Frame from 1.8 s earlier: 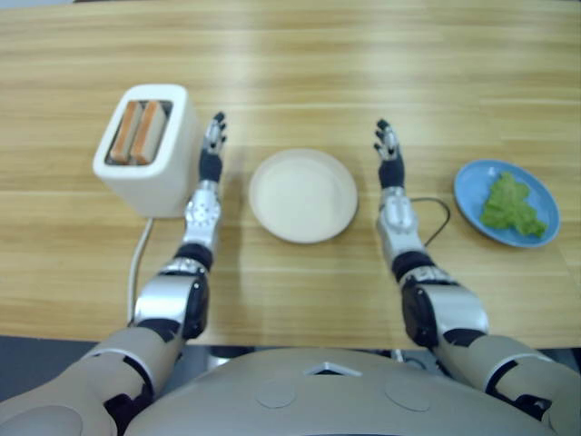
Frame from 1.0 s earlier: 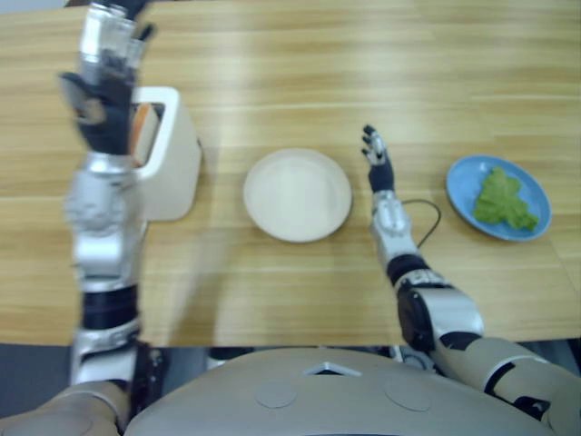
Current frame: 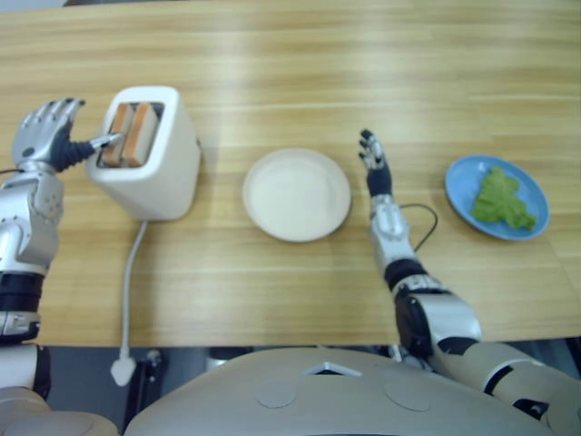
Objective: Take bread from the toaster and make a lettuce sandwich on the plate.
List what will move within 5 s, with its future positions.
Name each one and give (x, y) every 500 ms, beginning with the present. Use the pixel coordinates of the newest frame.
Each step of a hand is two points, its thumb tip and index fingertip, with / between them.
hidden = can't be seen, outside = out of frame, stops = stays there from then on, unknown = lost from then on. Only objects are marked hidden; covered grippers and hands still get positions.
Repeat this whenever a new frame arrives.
slice of bread: (121, 141) (124, 140) (127, 139) (125, 138) (111, 109) (131, 74) (223, 101) (300, 171) (300, 181) (299, 190) (299, 198)
slice of bread: (143, 140) (147, 138) (150, 137) (149, 136) (147, 134) (145, 132) (145, 132) (146, 131) (150, 130) (153, 128) (155, 128)
hand on the left: (123, 135)/(83, 102) (128, 141)/(94, 104) (132, 145)/(105, 109) (130, 140)/(112, 119) (94, 102)/(84, 90) (84, 54)/(85, 49) (192, 72)/(192, 64) (292, 142)/(293, 134) (271, 151)/(273, 137) (251, 161)/(253, 140) (235, 171)/(238, 145)
hand on the right: (360, 154)/(364, 132) (360, 154)/(364, 131) (361, 154)/(364, 130) (362, 156)/(366, 133) (364, 158)/(368, 136) (364, 159)/(367, 136) (367, 159)/(372, 136) (387, 155)/(395, 127) (399, 143)/(412, 101) (411, 130)/(429, 75) (432, 132)/(456, 71)

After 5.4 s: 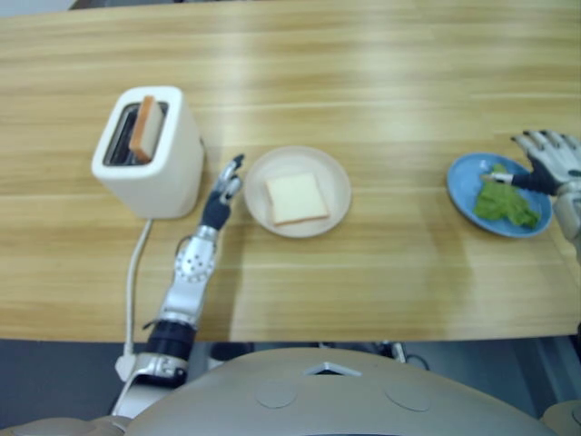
green lettuce leaf: (502, 200) (502, 198) (501, 195) (502, 192) (507, 183) (472, 143) (390, 157) (299, 187) (295, 196) stops
hand on the left: (239, 181)/(242, 156) (238, 183)/(242, 159) (238, 187)/(241, 163) (239, 189)/(241, 165) (240, 191)/(241, 166) (241, 192)/(241, 167) (242, 190)/(243, 165) (244, 187)/(246, 163) (245, 187)/(246, 163) (245, 188)/(247, 164) (239, 181)/(236, 146)
hand on the right: (481, 176)/(512, 138) (476, 198)/(505, 164) (478, 211)/(507, 181) (505, 205)/(512, 191) (515, 192)/(514, 180) (491, 152)/(489, 135) (409, 162)/(405, 147) (315, 187)/(309, 175) (313, 208)/(306, 192) (308, 215)/(303, 186) (328, 209)/(332, 158)

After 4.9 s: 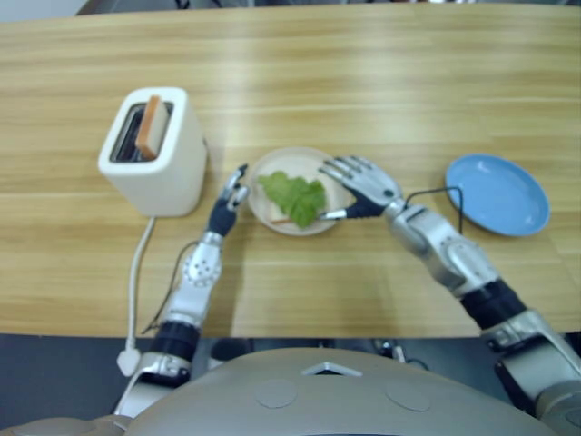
slice of bread: (150, 132) (150, 132) (150, 132) (150, 131) (144, 110) (174, 111) (231, 137) (287, 164) (299, 175) (300, 182) (300, 184)
hand on the left: (246, 189)/(246, 165) (212, 147)/(196, 67) (171, 128)/(131, 86) (164, 140)/(137, 112) (146, 111)/(125, 86) (169, 104)/(151, 83) (222, 125)/(208, 111) (274, 146)/(265, 140) (286, 158)/(278, 151) (287, 166)/(279, 158) (288, 170)/(279, 161)
hand on the right: (318, 217)/(319, 169) (370, 177)/(386, 114) (365, 189)/(381, 138) (361, 195)/(377, 146) (361, 197)/(377, 150) (373, 191)/(392, 146) (391, 180)/(415, 137) (409, 169)/(438, 129) (378, 197)/(394, 155) (335, 235)/(334, 189) (315, 241)/(307, 192)

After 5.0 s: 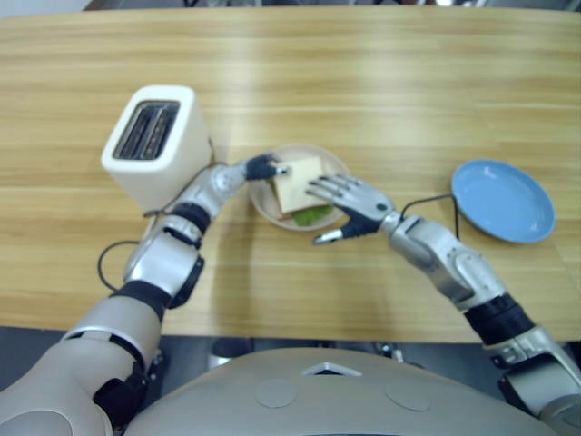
slice of bread: (300, 193) (297, 192) (293, 192) (293, 195) (296, 198) (296, 198) (296, 198) (296, 198) (296, 195) (294, 157) (298, 155)
slice of bread: (300, 184) (298, 185) (294, 186) (294, 189) (297, 192) (297, 190) (298, 189) (298, 189) (298, 186) (294, 148) (298, 146)
green lettuce leaf: (301, 198) (297, 198) (293, 198) (293, 199) (296, 202) (296, 202) (296, 202) (296, 202) (296, 199) (299, 159) (302, 157)
round beige plate: (300, 187) (297, 187) (293, 187) (293, 189) (297, 192) (297, 192) (297, 192) (297, 191) (297, 187) (293, 150) (297, 148)
hand on the left: (288, 170)/(279, 161) (287, 172)/(277, 161) (285, 173)/(274, 161) (288, 167)/(279, 136) (297, 150)/(294, 84) (276, 146)/(272, 90) (249, 182)/(254, 158) (245, 219)/(253, 210) (252, 241)/(259, 232) (265, 197)/(269, 185) (271, 190)/(280, 170)
hand on the right: (314, 241)/(306, 192) (300, 244)/(290, 195) (293, 246)/(283, 201) (293, 246)/(283, 203) (296, 249)/(286, 205) (311, 217)/(303, 160) (363, 216)/(354, 188) (364, 238)/(354, 226) (334, 252)/(323, 240) (332, 195)/(327, 182) (339, 194)/(336, 163)

